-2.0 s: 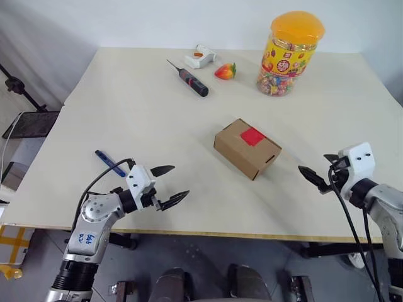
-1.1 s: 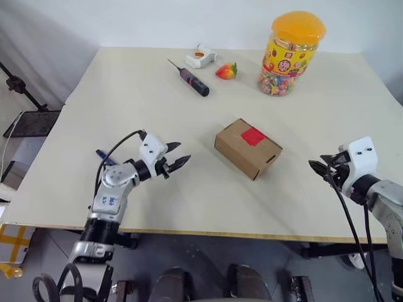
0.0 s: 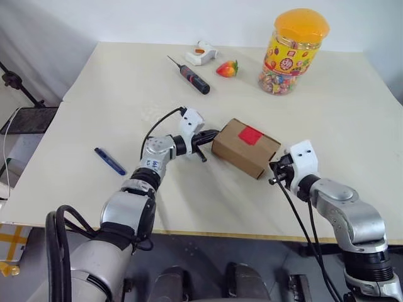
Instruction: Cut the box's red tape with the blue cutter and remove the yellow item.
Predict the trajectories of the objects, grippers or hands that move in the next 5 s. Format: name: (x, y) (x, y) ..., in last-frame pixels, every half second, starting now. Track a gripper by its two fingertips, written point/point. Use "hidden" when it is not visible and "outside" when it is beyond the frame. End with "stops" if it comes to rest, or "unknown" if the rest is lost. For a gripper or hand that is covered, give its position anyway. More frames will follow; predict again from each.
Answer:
cardboard box with red tape: (246, 148) (244, 168) (243, 171) stops
blue cutter: (110, 161) (110, 161) (110, 161) (110, 161) (110, 161) (110, 161) (110, 161) hidden hidden (128, 157) (164, 189)
left gripper: (218, 130)/(220, 132) (214, 148)/(215, 150) (209, 153)/(210, 155) (161, 131)/(169, 140) (88, 152)/(121, 155) (93, 163)/(122, 159) (98, 161)/(117, 159) (101, 157)/(107, 159) (101, 157)/(106, 159) (126, 168)/(129, 170) (152, 192)/(153, 198)
right gripper: (271, 163)/(269, 164) (269, 184)/(268, 186) (292, 186)/(290, 188) (312, 147)/(299, 159) (274, 118)/(265, 143) (253, 121)/(247, 147) (256, 121)/(250, 146) (258, 120)/(251, 145) (259, 119)/(251, 143) (258, 112)/(250, 138) (232, 146)/(230, 164)

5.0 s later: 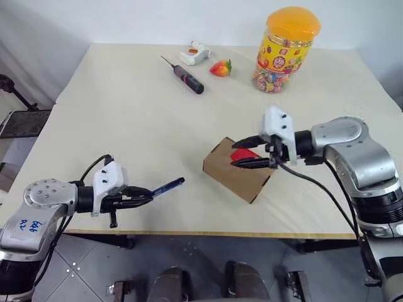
blue cutter: (164, 189) (164, 206) (164, 205) (165, 205) (166, 205) (166, 205) (166, 205) (166, 205) (170, 202) (179, 195) (190, 157)
left gripper: (152, 192)/(153, 198) (152, 204)/(152, 211) (153, 203)/(153, 209) (154, 203)/(154, 209) (155, 203)/(155, 209) (156, 203)/(155, 209) (156, 203)/(155, 209) (156, 203)/(155, 209) (159, 200)/(159, 206) (169, 195)/(169, 200) (178, 161)/(180, 166)
right gripper: (232, 146)/(230, 164) (190, 186)/(187, 190) (188, 196)/(186, 202) (182, 192)/(179, 196) (185, 199)/(182, 203) (174, 205)/(171, 213) (181, 198)/(178, 204) (181, 198)/(178, 203) (180, 191)/(178, 198) (187, 168)/(186, 181) (220, 131)/(211, 149)

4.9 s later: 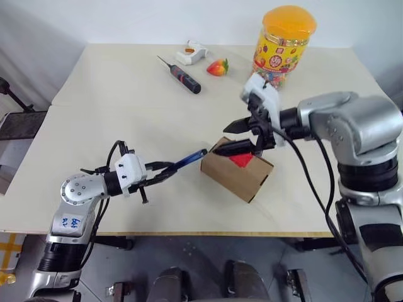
cardboard box with red tape: (238, 170) (238, 170) (238, 170) (238, 170) (239, 170) (242, 170) (244, 170) (246, 171) (246, 172) stops
blue cutter: (187, 161) (200, 143) (201, 143) (203, 140) (218, 121) (247, 112) (255, 121) (258, 133) (261, 134) (268, 143) (273, 148)
left gripper: (176, 164)/(177, 170) (190, 146)/(192, 152) (192, 145)/(195, 151) (182, 144)/(189, 159) (164, 151)/(177, 175) (213, 144)/(221, 161) (225, 149)/(230, 159) (229, 158)/(230, 161) (230, 157)/(231, 161) stops
right gripper: (223, 131)/(212, 151) (209, 133)/(206, 140) (209, 134)/(206, 141) (213, 131)/(211, 137) (231, 113)/(230, 118) (259, 107)/(258, 112) (267, 116)/(266, 121) (269, 129)/(268, 133) (272, 130)/(270, 135) (279, 139)/(277, 144) (283, 143)/(281, 148)

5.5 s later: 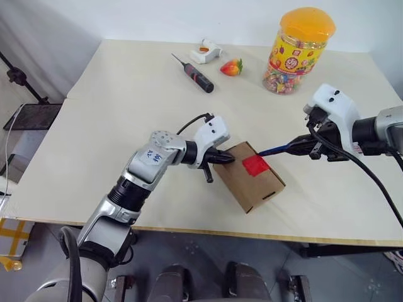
cardboard box with red tape: (249, 177) (252, 178) (253, 179) (253, 179) (253, 179) (250, 178) (244, 178) (247, 177) (239, 174) (236, 171) (237, 171)
blue cutter: (277, 150) (283, 156) (292, 168) (303, 174) (319, 151) (330, 178) (320, 189) (321, 193) stops
left gripper: (234, 157)/(235, 160) (241, 157)/(242, 160) (243, 157)/(244, 160) (243, 157)/(244, 160) (242, 157)/(243, 160) (239, 157)/(241, 160) (213, 155)/(215, 158) (217, 163)/(218, 166) (217, 160)/(218, 163) (210, 154)/(210, 156) (228, 153)/(229, 155)
right gripper: (287, 146)/(285, 150) (293, 152)/(291, 157) (303, 164)/(300, 169) (316, 168)/(314, 174) (335, 149)/(333, 153) (344, 168)/(341, 169) (346, 149)/(324, 159) (299, 155)/(289, 160) (263, 163)/(261, 166) (261, 154)/(258, 156) (266, 136)/(251, 151)

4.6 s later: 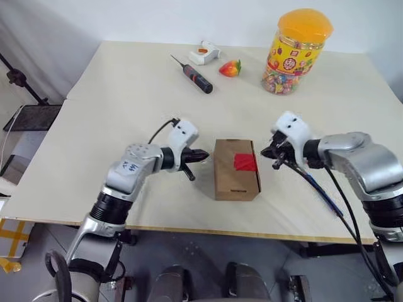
cardboard box with red tape: (237, 171) (237, 171) (238, 171) (242, 171) (242, 169) (239, 168) (246, 160) (251, 152) (251, 154) (251, 155) (247, 162)
yellow plush toy: hidden hidden hidden hidden hidden hidden hidden hidden hidden (241, 172) (222, 177)
left gripper: (208, 153)/(209, 155) (232, 153)/(234, 155) (229, 156)/(230, 159) (229, 157)/(230, 159) (227, 156)/(228, 158) (227, 155)/(229, 158) (225, 151)/(227, 154) (217, 156)/(217, 159) (217, 157)/(218, 160) (217, 159)/(219, 162) (202, 178)/(202, 181)
right gripper: (263, 150)/(260, 153) (267, 133)/(249, 151) (271, 135)/(253, 154) (276, 148)/(262, 173) (257, 160)/(254, 169) (248, 159)/(248, 164) (254, 149)/(254, 152) (257, 135)/(256, 138) (259, 135)/(258, 138) (261, 135)/(260, 138) (268, 143)/(266, 146)

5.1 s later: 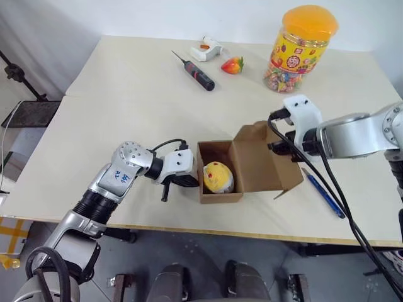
cardboard box with red tape: (247, 164) (250, 161) (255, 158) (255, 154) (256, 146) (248, 140) (260, 142) (268, 145) (262, 146) (234, 149) (205, 160)
yellow plush toy: (218, 177) (219, 171) (219, 172) (221, 167) (225, 155) (223, 140) (244, 134) (257, 132) (251, 132) (224, 136) (201, 146)
left gripper: (198, 182)/(199, 185) (197, 159)/(199, 170) (202, 145)/(207, 170) (224, 156)/(226, 178) (229, 157)/(224, 168) (226, 142)/(223, 157) (238, 119)/(240, 144) (260, 104)/(265, 128) (262, 125)/(264, 140) (232, 129)/(233, 146) (212, 141)/(212, 160)
right gripper: (269, 144)/(268, 147) (276, 145)/(267, 156) (302, 134)/(282, 157) (317, 141)/(294, 164) (317, 146)/(293, 168) (316, 143)/(292, 166) (313, 141)/(291, 164) (311, 142)/(288, 164) (312, 146)/(288, 167) (311, 143)/(287, 164) (305, 142)/(283, 164)

